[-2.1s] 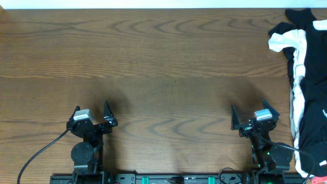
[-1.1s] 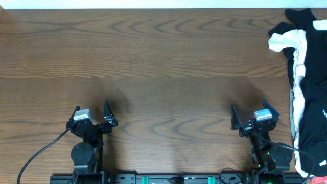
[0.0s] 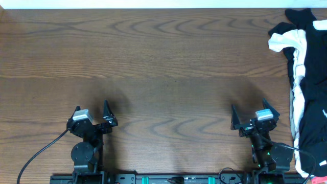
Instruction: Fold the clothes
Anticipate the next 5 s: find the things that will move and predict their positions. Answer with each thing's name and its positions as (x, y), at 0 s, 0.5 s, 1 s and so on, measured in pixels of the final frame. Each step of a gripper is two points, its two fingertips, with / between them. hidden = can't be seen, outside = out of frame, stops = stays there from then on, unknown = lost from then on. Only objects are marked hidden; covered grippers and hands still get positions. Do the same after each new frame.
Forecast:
black t-shirt with white logo: (314, 100) (314, 100) (314, 100) (314, 100) (314, 100) (314, 100) (310, 96) (289, 84) (251, 70) (234, 68) (224, 67)
robot's left gripper: (79, 107)/(105, 101) (89, 111)/(113, 105) (90, 117)/(115, 109) (87, 120)/(114, 111) (87, 116)/(114, 108) (87, 114)/(114, 106) (87, 114)/(114, 106) (87, 112)/(114, 104) (87, 112)/(114, 104) (87, 112)/(114, 104) (96, 104)/(122, 98)
robot's right gripper: (233, 105)/(261, 100) (240, 101)/(268, 100) (246, 95)/(275, 97) (274, 97)/(303, 110) (300, 120)/(316, 134) (305, 127)/(310, 132) (304, 123)/(304, 123) (271, 61)/(271, 61) (202, 69)/(202, 69) (154, 58)/(163, 53) (215, 68)/(232, 66)

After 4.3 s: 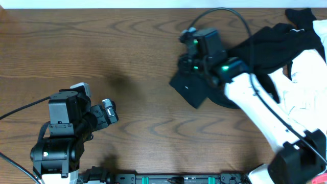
black t-shirt with white logo: (241, 68) (224, 67) (224, 67) (224, 67) (224, 67) (224, 67) (207, 72) (153, 87) stops
robot's left gripper: (87, 112)/(114, 103) (88, 112)/(114, 104) (120, 101)/(143, 96) (157, 107)/(179, 101) (176, 101)/(194, 96) (186, 98)/(187, 98) (155, 101)/(155, 101) (80, 96)/(92, 87) (93, 123)/(109, 112) (106, 131)/(121, 121) (107, 127)/(121, 118)
robot's right gripper: (177, 57)/(177, 57) (184, 66)/(197, 63) (244, 79)/(263, 81) (252, 85)/(270, 90) (252, 89)/(270, 93) (252, 89)/(269, 93) (252, 90)/(269, 94) (248, 91)/(265, 94) stops

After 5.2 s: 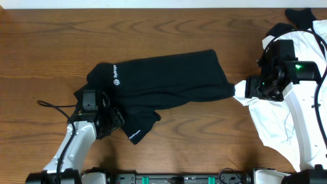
black t-shirt with white logo: (153, 87) (153, 87) (153, 88) (153, 87) (149, 89) (147, 91) (146, 91) (142, 92) (144, 96) (143, 96) (145, 100)
robot's left gripper: (108, 128)/(122, 119) (117, 116)/(125, 111) (125, 121)/(125, 121) (112, 121)/(112, 121) (87, 116)/(88, 116) stops
robot's right gripper: (247, 92)/(265, 95) (247, 92)/(265, 95) (247, 92)/(265, 95) (241, 92)/(258, 94) (223, 93)/(240, 92) (199, 99)/(212, 97) (209, 105)/(209, 105) (218, 69)/(228, 68) (213, 103)/(223, 102) (203, 106)/(213, 105) (209, 111)/(209, 111)

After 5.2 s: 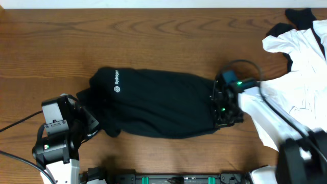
black t-shirt with white logo: (147, 103) (147, 103) (146, 103) (145, 103) (144, 100) (146, 105) (146, 110) (141, 105) (141, 108) (145, 109) (146, 106)
robot's left gripper: (88, 117)/(88, 116) (88, 118)/(89, 118) (88, 118)/(89, 118) (88, 118)/(89, 118) (89, 115)/(89, 115) (57, 90)/(58, 90) (53, 82)/(54, 82) (62, 71)/(63, 71) (68, 67)/(68, 67) (79, 64)/(79, 64) (91, 64)/(92, 63)
robot's right gripper: (217, 126)/(217, 126) (211, 99)/(219, 98) (211, 120)/(216, 119) (209, 117)/(209, 117) (212, 104)/(212, 104) (247, 75)/(247, 75) (250, 77)/(250, 77) (240, 107)/(240, 107) (225, 108)/(225, 108) (209, 97)/(209, 97) (200, 94)/(200, 94)

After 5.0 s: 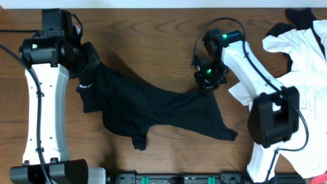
black t-shirt with white logo: (146, 106) (147, 106) (147, 106) (149, 106) (149, 105) (149, 105) (149, 105) (151, 103) (151, 101) (146, 105) (143, 117)
robot's left gripper: (91, 64)/(92, 63) (90, 65)/(91, 65) (90, 65)/(91, 65) (90, 66)/(91, 65) (90, 66)/(91, 65) (90, 66)/(91, 65) (90, 66)/(91, 65) (90, 66)/(91, 65) (83, 67)/(84, 67) (48, 86)/(48, 86) (40, 91)/(41, 91)
robot's right gripper: (200, 94)/(200, 94) (195, 87)/(200, 86) (200, 86)/(206, 85) (205, 101)/(210, 100) (200, 103)/(205, 102) (199, 101)/(205, 99) (198, 96)/(203, 95) (203, 98)/(203, 98) (222, 60)/(222, 60) (251, 74)/(251, 74) (260, 80)/(260, 80)

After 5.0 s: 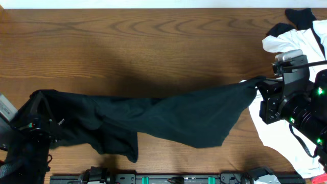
black t-shirt with white logo: (143, 117) (140, 113) (145, 85) (150, 58) (156, 51) (161, 72) (161, 78) (161, 81) (160, 77) (160, 73) (158, 72)
robot's left gripper: (40, 91)/(41, 91) (49, 92)/(50, 91) (92, 18)/(93, 18) outside (102, 80)/(103, 79) (109, 113)/(110, 113) (104, 122)/(105, 122) (101, 120)/(101, 119) (98, 88)/(99, 88) (96, 82)/(97, 82) (98, 79)/(99, 79)
robot's right gripper: (260, 80)/(260, 80) (256, 77)/(256, 77) (227, 27)/(227, 27) outside (238, 82)/(238, 82) (236, 112)/(236, 112) (238, 117)/(238, 117) (237, 128)/(237, 128) (227, 105)/(227, 105) (223, 93)/(223, 93) (225, 84)/(225, 84)

